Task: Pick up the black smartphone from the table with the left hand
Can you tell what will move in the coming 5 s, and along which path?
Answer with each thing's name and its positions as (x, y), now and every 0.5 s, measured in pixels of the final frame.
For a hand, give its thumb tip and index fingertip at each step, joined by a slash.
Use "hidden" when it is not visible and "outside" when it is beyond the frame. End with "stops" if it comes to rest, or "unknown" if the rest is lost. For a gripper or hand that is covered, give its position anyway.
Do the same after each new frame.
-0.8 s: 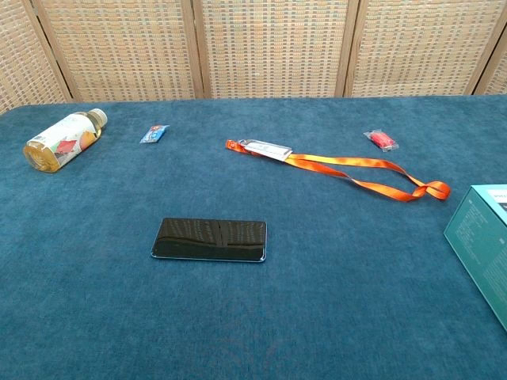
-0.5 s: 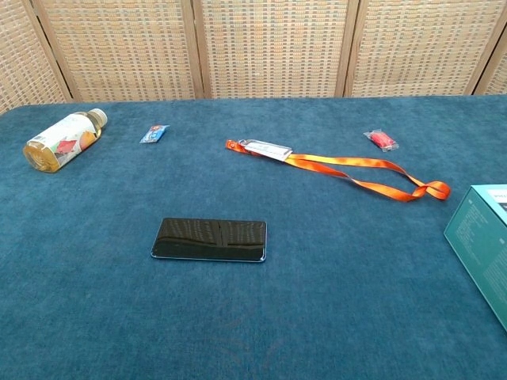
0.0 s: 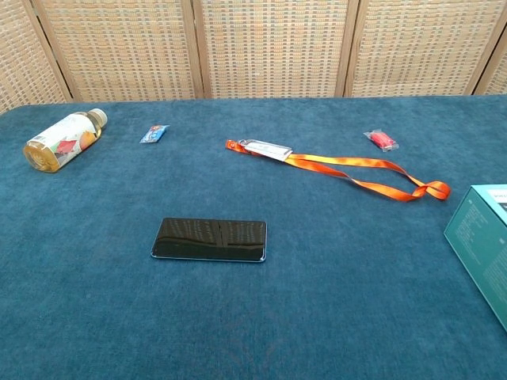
smartphone with black screen and blue back: (210, 239) (210, 239) (210, 239) (210, 239) (210, 239) (205, 237) (212, 220) (224, 181) (193, 183) (143, 215) (134, 227)
left robot hand: outside (168, 239)/(208, 164) (210, 256)/(241, 192) (224, 268)/(247, 210) (229, 272)/(247, 219) (223, 263)/(239, 217) (226, 240)/(241, 196) (222, 189)/(230, 143) (187, 186)/(187, 143) (137, 192)/(122, 131) (57, 172)/(39, 79)

